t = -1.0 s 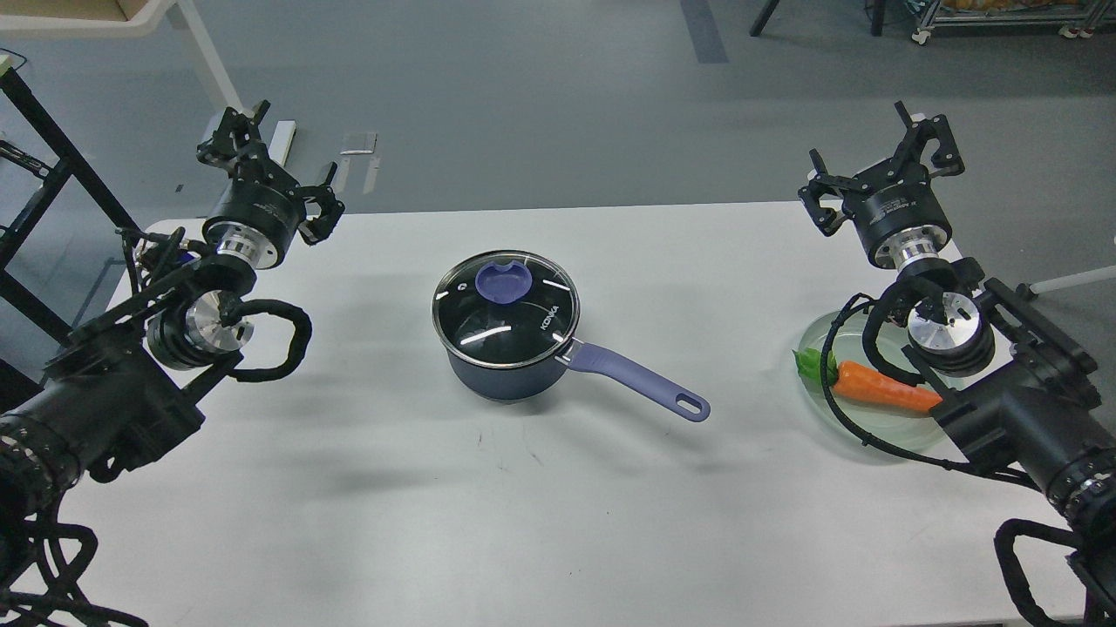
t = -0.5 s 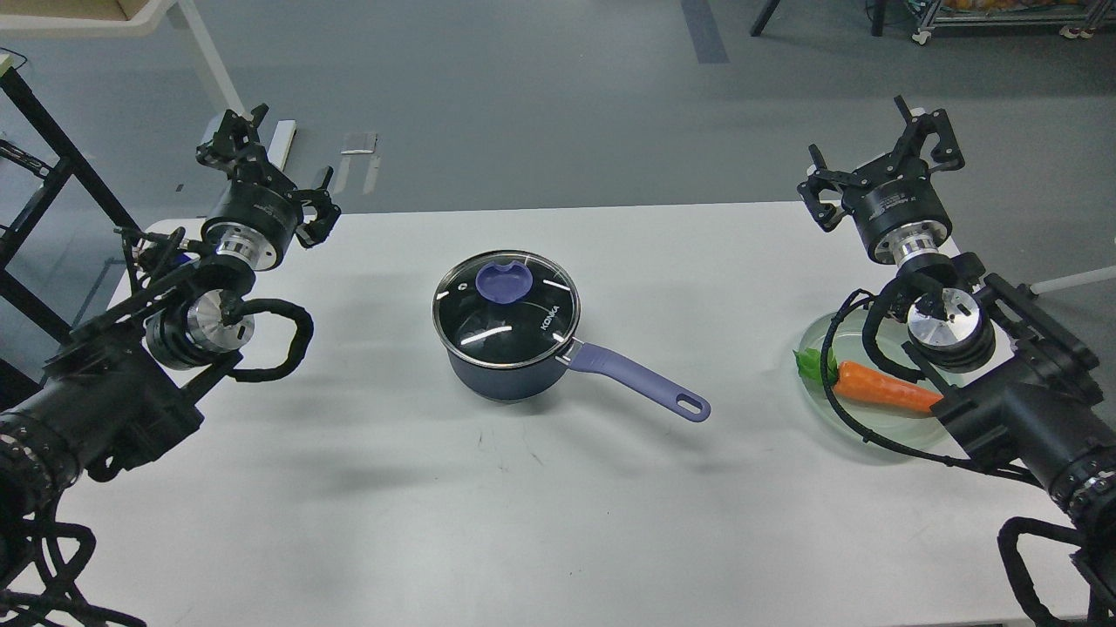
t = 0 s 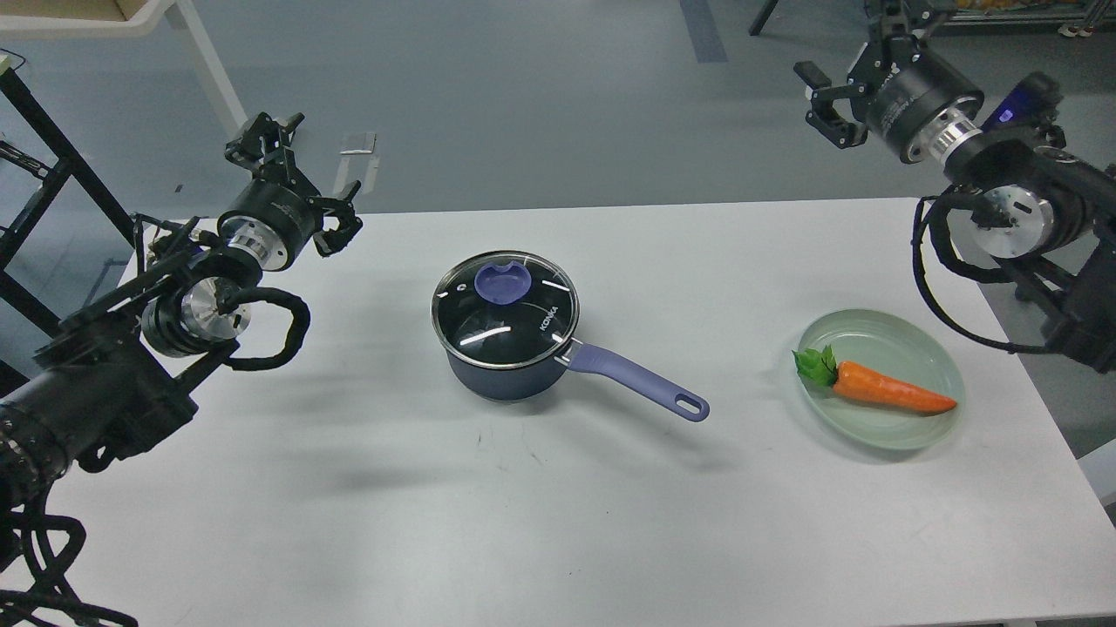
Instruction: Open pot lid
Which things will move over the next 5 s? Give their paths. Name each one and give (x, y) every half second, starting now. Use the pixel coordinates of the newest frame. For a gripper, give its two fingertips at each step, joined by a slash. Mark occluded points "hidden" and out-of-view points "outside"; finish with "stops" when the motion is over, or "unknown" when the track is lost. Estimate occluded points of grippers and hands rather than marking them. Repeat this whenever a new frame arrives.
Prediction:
glass lid with purple knob: (506, 308) (506, 308) (506, 308) (506, 308) (506, 308) (507, 308) (512, 302) (509, 301) (506, 303) (506, 303) (493, 280)
robot's left gripper: (295, 114)/(349, 176) (293, 88)/(344, 154) (264, 72)/(317, 140) (266, 63)/(320, 133) (238, 51)/(295, 121) (214, 42)/(273, 113) (215, 8)/(275, 84) outside/(438, 36) (569, 244)/(525, 191) (547, 287)/(508, 232) (538, 289)/(517, 261)
robot's right gripper: outside/(794, 57) (650, 99)/(701, 120) (660, 344)/(706, 307) (641, 392)/(675, 363) (648, 385)/(674, 362) (643, 392)/(666, 370) (645, 390)/(656, 379) stops

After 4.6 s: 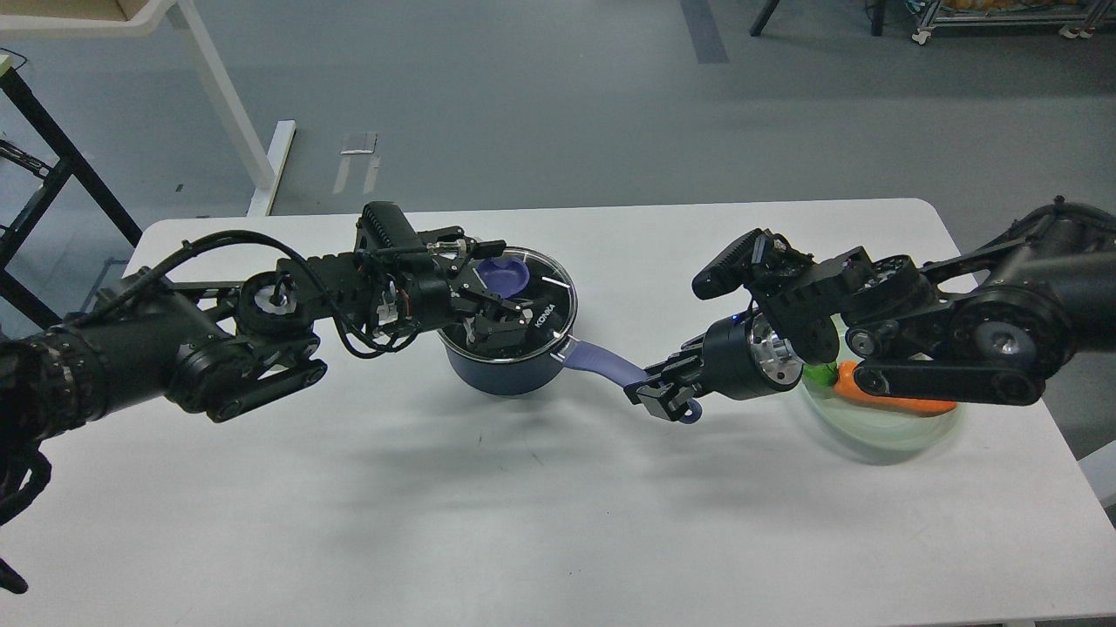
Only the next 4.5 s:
glass lid with purple knob: (506, 303) (488, 270) (430, 256) (288, 298) (244, 341) (243, 350) stops
robot's left gripper: (543, 297)/(508, 247) (538, 287)/(521, 262) (457, 191)/(435, 170) (295, 272)/(270, 254) (262, 315)/(233, 298) (267, 326)/(216, 297) (265, 275)/(204, 252) (219, 121)/(162, 140) (236, 54)/(235, 118) (294, 92)/(333, 156)
robot's right gripper: (637, 391)/(648, 381) (637, 391)/(648, 380) (639, 388)/(650, 377) (638, 388)/(649, 377) (639, 386)/(650, 376) (638, 387)/(652, 374) (638, 393)/(667, 366) (617, 323)/(670, 304) (712, 65)/(736, 120) (881, 33)/(832, 109)

